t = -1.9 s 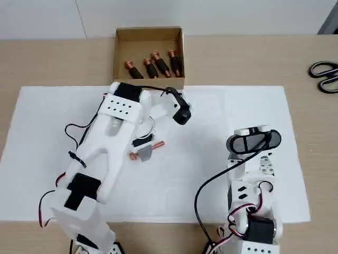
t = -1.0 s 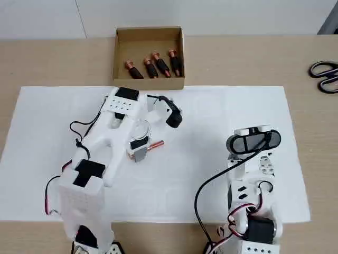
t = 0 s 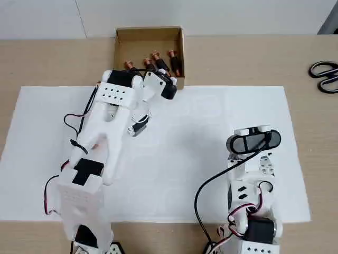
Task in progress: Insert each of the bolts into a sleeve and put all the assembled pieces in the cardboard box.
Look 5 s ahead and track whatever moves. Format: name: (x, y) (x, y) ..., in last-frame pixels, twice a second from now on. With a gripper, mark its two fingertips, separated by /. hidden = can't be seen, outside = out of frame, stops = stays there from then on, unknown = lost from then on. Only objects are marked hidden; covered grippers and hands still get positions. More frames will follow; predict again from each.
copper bolt: (109, 139) hidden (90, 133) (89, 135) hidden hidden (115, 129) (121, 131) stops
left gripper: (121, 130)/(130, 136) (117, 126)/(127, 133) (97, 123)/(113, 133) (83, 125)/(104, 135) (85, 128)/(100, 136) (97, 127)/(102, 134) (112, 125)/(114, 133) (116, 119)/(122, 130) (112, 106)/(132, 116) (97, 116)/(111, 116) (98, 130)/(110, 122)

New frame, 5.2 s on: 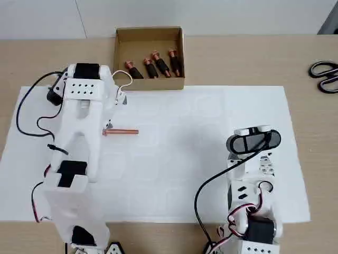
copper bolt: (120, 132) (120, 132) (120, 132) (118, 121) (127, 90) (150, 96) (173, 76) (185, 82) (193, 93) (195, 101) (190, 110)
black sleeve: hidden hidden hidden hidden (211, 121) (209, 119) (197, 123) (204, 117) hidden hidden (200, 122)
left gripper: (98, 136)/(109, 125) (110, 138)/(111, 125) (110, 137)/(111, 129) (106, 123)/(108, 116) (116, 88)/(121, 82) (144, 85)/(153, 84) (167, 74)/(180, 75) (180, 77)/(194, 80) (188, 87)/(202, 91) (190, 93)/(204, 99) (184, 103)/(199, 110)
right gripper: (237, 142)/(247, 141) (237, 142)/(247, 141) (237, 142)/(247, 141) (238, 141)/(248, 140) (203, 117)/(217, 113) (201, 115)/(215, 110) (189, 120)/(203, 115) (195, 113)/(210, 108) (193, 116)/(207, 111) (189, 119)/(202, 114) (191, 117)/(203, 112)

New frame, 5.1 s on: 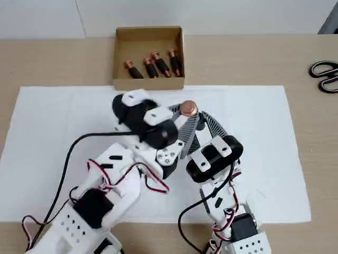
copper bolt: (189, 112) (192, 116) (192, 114) (194, 115) (189, 115) (191, 116) (195, 116) (191, 112) (185, 108) (185, 110) (186, 107)
black sleeve: (200, 122) (200, 122) (199, 121) (198, 121) (191, 122) (189, 123) (189, 127) stops
left gripper: (183, 105)/(198, 113) (182, 111)/(196, 120) (178, 115)/(206, 134) (173, 105)/(202, 124) (173, 105)/(198, 120) (173, 105)/(197, 120) (173, 105)/(196, 119) (173, 105)/(196, 119) (174, 105)/(196, 118) (174, 104)/(190, 113) (173, 101)/(180, 104)
right gripper: (191, 116)/(203, 111) (192, 117)/(203, 111) (191, 117)/(203, 111) (189, 119)/(203, 111) (184, 119)/(197, 113) (181, 122)/(196, 117) (180, 125)/(194, 120) (181, 124)/(194, 119) (182, 123)/(195, 116) stops

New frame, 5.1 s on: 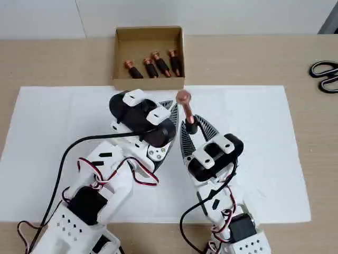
copper bolt: (186, 107) (191, 126) (220, 119) hidden hidden hidden hidden hidden (149, 62) stops
black sleeve: (191, 126) (191, 126) (220, 121) hidden hidden hidden hidden hidden hidden (151, 66) (151, 66)
left gripper: (173, 101)/(178, 103) (179, 105)/(183, 108) (93, 99)/(98, 100) (89, 103)/(93, 103) (66, 104)/(70, 104) (61, 105)/(65, 105) (61, 105)/(65, 105) (61, 105)/(65, 105) (61, 105)/(65, 105) (74, 107)/(79, 107) (103, 115)/(107, 115)
right gripper: (183, 121)/(196, 115) (183, 122)/(198, 115) (212, 116)/(226, 113) (194, 67)/(205, 64) (171, 49)/(181, 45) (154, 57)/(164, 52) (146, 63)/(158, 57) (145, 65)/(160, 58) (145, 66)/(161, 59) (162, 54)/(181, 48) (189, 51)/(210, 46)

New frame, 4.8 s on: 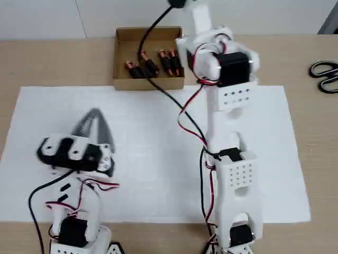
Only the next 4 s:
left gripper: (93, 108)/(98, 109) (117, 124)/(121, 124) (121, 132)/(125, 133) (105, 140)/(110, 141) (106, 147)/(111, 148) stops
right gripper: (184, 49)/(205, 43) (197, 55)/(218, 50) (198, 99)/(217, 94) (202, 137)/(217, 133) (224, 149)/(233, 147) (227, 155)/(233, 153) stops

